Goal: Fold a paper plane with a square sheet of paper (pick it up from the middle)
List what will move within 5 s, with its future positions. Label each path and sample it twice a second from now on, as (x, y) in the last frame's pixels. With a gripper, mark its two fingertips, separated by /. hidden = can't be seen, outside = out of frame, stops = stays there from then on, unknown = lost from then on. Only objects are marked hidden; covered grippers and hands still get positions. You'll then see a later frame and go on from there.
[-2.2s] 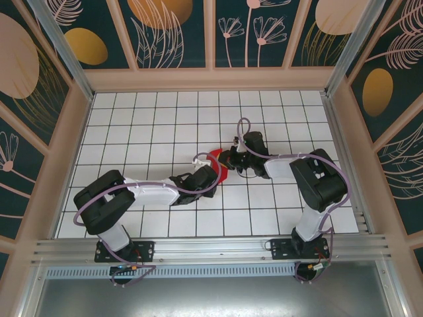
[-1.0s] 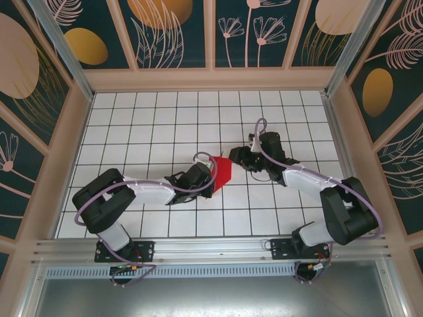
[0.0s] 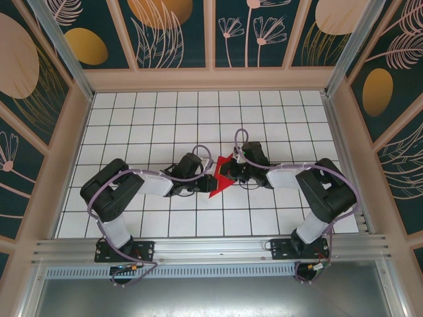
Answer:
robot's right gripper: (219, 171)/(219, 172) (227, 170)/(228, 171) (231, 176)/(231, 176) (231, 176)/(231, 176) (225, 167)/(225, 167) (228, 169)/(228, 169) (225, 176)/(225, 176) (225, 176)/(225, 176) (224, 176)/(225, 176) (224, 176)/(225, 176) (225, 172)/(226, 172)

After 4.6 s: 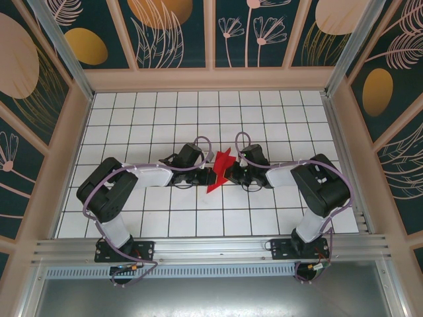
robot's right gripper: (224, 176)/(225, 176) (225, 169)/(225, 170) (220, 167)/(220, 168) stops

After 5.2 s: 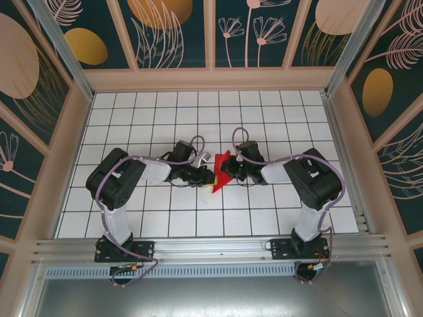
robot's left gripper: (216, 183)/(217, 183) (215, 185)/(216, 185) (214, 187)/(216, 187) (214, 190)/(215, 190) (206, 198)/(207, 198) (219, 172)/(220, 172) (218, 182)/(221, 181) (216, 185)/(218, 185) (217, 184)/(220, 183) (217, 192)/(219, 191) (216, 193)/(218, 193)

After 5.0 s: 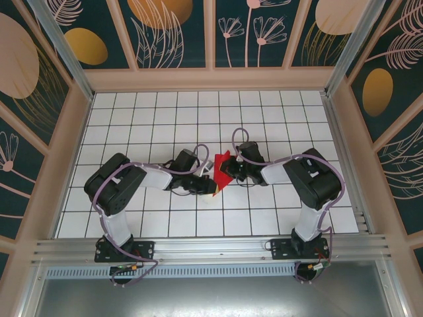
robot's left gripper: (216, 193)/(218, 193) (210, 199)/(211, 198) (220, 176)/(222, 176) (216, 184)/(218, 184) stops
robot's right gripper: (221, 169)/(221, 169) (221, 169)/(221, 169) (221, 169)/(221, 169) (221, 168)/(221, 168) (219, 168)/(219, 168) (221, 169)/(221, 169) (232, 154)/(232, 154) (240, 143)/(240, 143) (220, 169)/(221, 169) (218, 175)/(219, 175) (220, 171)/(220, 171)

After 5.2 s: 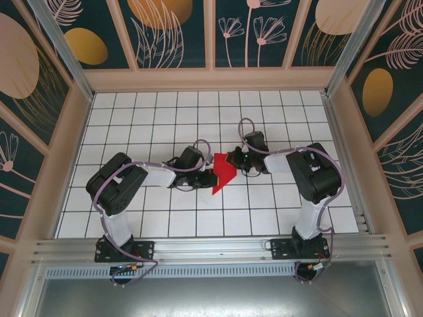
robot's left gripper: (216, 184)/(217, 184) (216, 184)/(217, 184) (216, 184)/(217, 183) (215, 183)/(216, 183) (218, 170)/(219, 170) (219, 181)/(220, 181) (214, 185)/(215, 185) (214, 180)/(215, 180) (216, 191)/(216, 190) (212, 193)/(213, 192) (207, 187)/(209, 186)
robot's right gripper: (227, 160)/(227, 160) (235, 147)/(235, 147) (223, 152)/(224, 152) (225, 164)/(225, 164) stops

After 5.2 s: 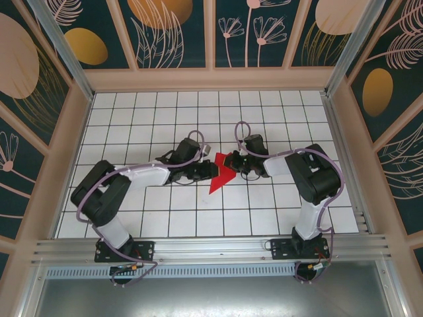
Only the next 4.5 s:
robot's left gripper: (216, 174)/(219, 174) (215, 181)/(216, 181) (216, 182)/(216, 181) (216, 181)/(216, 181) (218, 187)/(219, 187) (218, 165)/(223, 163) (215, 167)/(222, 166) (215, 172)/(221, 171) stops
robot's right gripper: (224, 164)/(225, 164) (226, 164)/(226, 164) (219, 167)/(220, 167) (235, 153)/(236, 153) (243, 150)/(247, 153) (241, 169)/(247, 173) (236, 173)/(242, 178) (236, 175)/(242, 180) (231, 172)/(237, 177) (228, 169)/(233, 174)

